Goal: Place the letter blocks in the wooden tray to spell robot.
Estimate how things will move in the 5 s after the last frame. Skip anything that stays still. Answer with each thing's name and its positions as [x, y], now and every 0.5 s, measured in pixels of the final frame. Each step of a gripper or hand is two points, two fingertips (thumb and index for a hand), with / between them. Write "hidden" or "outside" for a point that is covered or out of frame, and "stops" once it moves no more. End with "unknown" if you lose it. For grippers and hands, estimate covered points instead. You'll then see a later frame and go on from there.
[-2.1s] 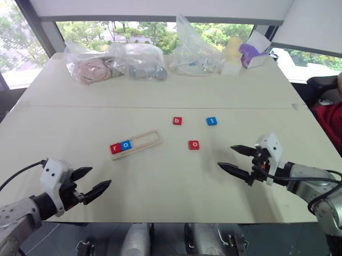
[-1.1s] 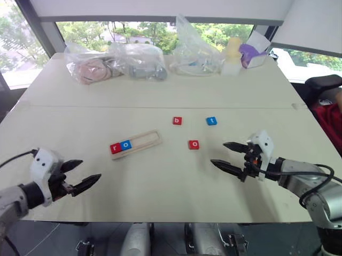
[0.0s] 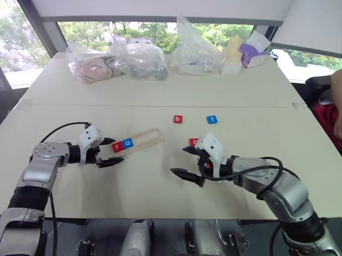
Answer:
wooden tray: [138, 143] [140, 145] [162, 155] [161, 158] [160, 160] [158, 161] [158, 161] [159, 161] [154, 160] stops
red letter r block: [118, 147] [121, 148] [141, 154] [141, 156] [139, 157] [138, 158] [138, 159] [138, 159] [134, 158] stops
blue letter o block: [128, 143] [131, 145] [152, 154] [152, 156] [150, 158] [149, 158] [148, 158] [149, 159] [144, 158] stops
red letter b block: [178, 119] [178, 119] [177, 119] [175, 119] [173, 118] hidden hidden [207, 119] [230, 154] [226, 157] [225, 159]
red letter o block: [194, 142] [194, 142] [194, 142] [192, 142] [190, 141] hidden hidden [188, 141] [183, 140] stops
blue letter t block: [212, 119] [212, 120] [212, 119] hidden hidden [204, 118] [203, 117] hidden [199, 116] stops
left gripper: [116, 141]/[125, 159] [119, 142]/[126, 158] [142, 147]/[143, 166] [132, 141]/[136, 160] [119, 132]/[125, 152] [114, 126]/[127, 144] [122, 131]/[137, 150] [144, 134]/[155, 156] [160, 143]/[167, 167] [158, 145]/[164, 170] [152, 154]/[155, 182]
right gripper: [182, 149]/[170, 169] [194, 146]/[182, 165] [215, 140]/[198, 152] [202, 127]/[186, 140] [186, 111]/[171, 124] [172, 111]/[158, 121] [179, 111]/[166, 119] [209, 117]/[201, 121] [232, 151]/[221, 151] [232, 150]/[218, 153] [239, 141]/[223, 156]
human hand: [335, 133]/[339, 138] [307, 100]/[302, 95] [309, 101]/[301, 95] [305, 97]/[299, 96] [302, 93]/[296, 96] [296, 93]/[291, 95] [297, 96]/[292, 96] [303, 100]/[297, 101] [296, 100]/[289, 98] [296, 100]/[290, 97] [298, 100]/[293, 97]

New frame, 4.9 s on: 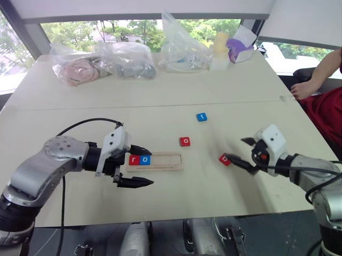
red letter b block: [226, 159] [224, 158] [203, 155] [174, 151] [155, 156] [154, 161] [153, 160] [154, 156] [154, 152] stops
left gripper: [152, 154]/[154, 182] [153, 153]/[156, 181] [138, 154]/[142, 180] [120, 156]/[126, 181] [110, 157]/[118, 181] [112, 154]/[121, 177] [113, 153]/[123, 175] [115, 152]/[125, 174] [117, 151]/[126, 174] stops
right gripper: [240, 139]/[224, 154] [232, 149]/[217, 164] [207, 147]/[195, 160] [176, 144]/[169, 156] [153, 149]/[150, 162] [152, 154]/[150, 166] [151, 154]/[149, 166] [153, 145]/[151, 162] [155, 137]/[152, 158] [158, 131]/[155, 154] [166, 125]/[164, 148]

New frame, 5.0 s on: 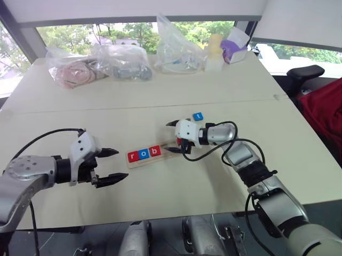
red letter o block: [182, 141] [182, 141] [183, 141] [182, 141] [181, 141] [189, 147] [212, 158] [211, 162] stops
left gripper: [119, 152]/[129, 174] [121, 151]/[130, 173] [123, 152]/[131, 174] [128, 150]/[134, 173] [130, 150]/[135, 174] [134, 155]/[139, 181] [146, 163]/[148, 192] [149, 162]/[149, 190] [138, 156]/[143, 181] [130, 152]/[137, 174] [125, 142]/[133, 162]
right gripper: [166, 125]/[164, 148] [163, 123]/[160, 145] [174, 115]/[167, 136] [185, 122]/[179, 143] [185, 130]/[182, 149] [187, 142]/[186, 154] [208, 153]/[208, 165] [208, 143]/[208, 169] [223, 150]/[211, 166] [228, 146]/[212, 159] [232, 146]/[215, 156]

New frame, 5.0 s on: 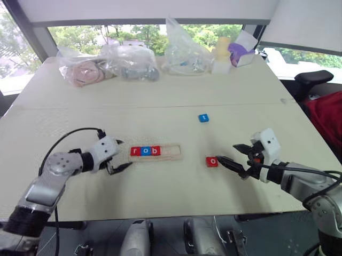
red letter r block: [136, 151] [136, 145] stops
red letter o block: [212, 162] [212, 162] [211, 163] [208, 160] [181, 140] [162, 153] stops
left gripper: [125, 142]/[133, 162] [121, 165]/[126, 189] [119, 152]/[123, 176] [118, 158]/[123, 182] [120, 153]/[125, 176] [122, 155]/[129, 177] [122, 156]/[130, 179] [124, 154]/[132, 177] [126, 155]/[134, 177] stops
right gripper: [232, 146]/[215, 156] [239, 155]/[228, 172] [219, 152]/[217, 175] [211, 155]/[208, 166] [185, 135]/[180, 146] [165, 148]/[161, 159] [166, 148]/[162, 158] [166, 147]/[162, 158] [166, 144]/[160, 161] [173, 126]/[163, 145] [177, 124]/[168, 143]
human hand: outside outside outside outside [279, 80]/[275, 78] [312, 97]/[308, 98] [316, 95]/[311, 97] [317, 95]/[313, 98] [320, 95]/[316, 98] [312, 99]/[308, 100] outside

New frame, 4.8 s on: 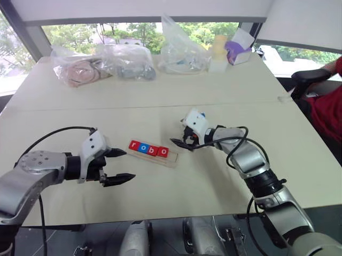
blue letter t block: [201, 117] [201, 117] [200, 117] [198, 117] [202, 119] [206, 142] [207, 156] [206, 155] [206, 156] [189, 146] [177, 147]
left gripper: [127, 153]/[136, 175] [128, 155]/[136, 177] [136, 126]/[149, 146] [143, 127]/[156, 146] [144, 130]/[156, 150] [149, 142]/[158, 165] [149, 150]/[156, 174] [147, 153]/[151, 178] [146, 158]/[150, 185] [139, 153]/[144, 178] [131, 151]/[138, 173]
right gripper: [180, 121]/[170, 139] [173, 129]/[164, 149] [214, 103]/[194, 110] [205, 108]/[191, 117] [205, 114]/[196, 122] [209, 136]/[201, 143] [219, 138]/[204, 149] [214, 140]/[208, 160] [205, 149]/[208, 167] [188, 140]/[187, 152] [177, 142]/[173, 153]
human hand: outside [299, 81]/[291, 83] [286, 84]/[281, 84] [295, 92]/[288, 92] [300, 101]/[293, 100] [295, 102]/[289, 101] [293, 103]/[287, 100] [295, 105]/[290, 104] outside outside outside

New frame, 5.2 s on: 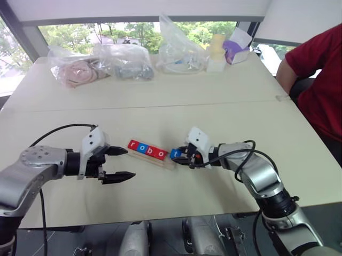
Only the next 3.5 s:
blue letter t block: [176, 154] [172, 154] [169, 155] [170, 157] [169, 158] [170, 158] [170, 156] [171, 154]
left gripper: [129, 152]/[136, 174] [131, 154]/[138, 176] [132, 154]/[140, 177] [134, 153]/[142, 175] stops
right gripper: [177, 149]/[172, 159] [173, 149]/[167, 159] [171, 150]/[164, 160] [171, 151]/[165, 162] [171, 151]/[164, 164] [172, 145]/[163, 165] [175, 140]/[166, 162] [173, 139]/[166, 162]

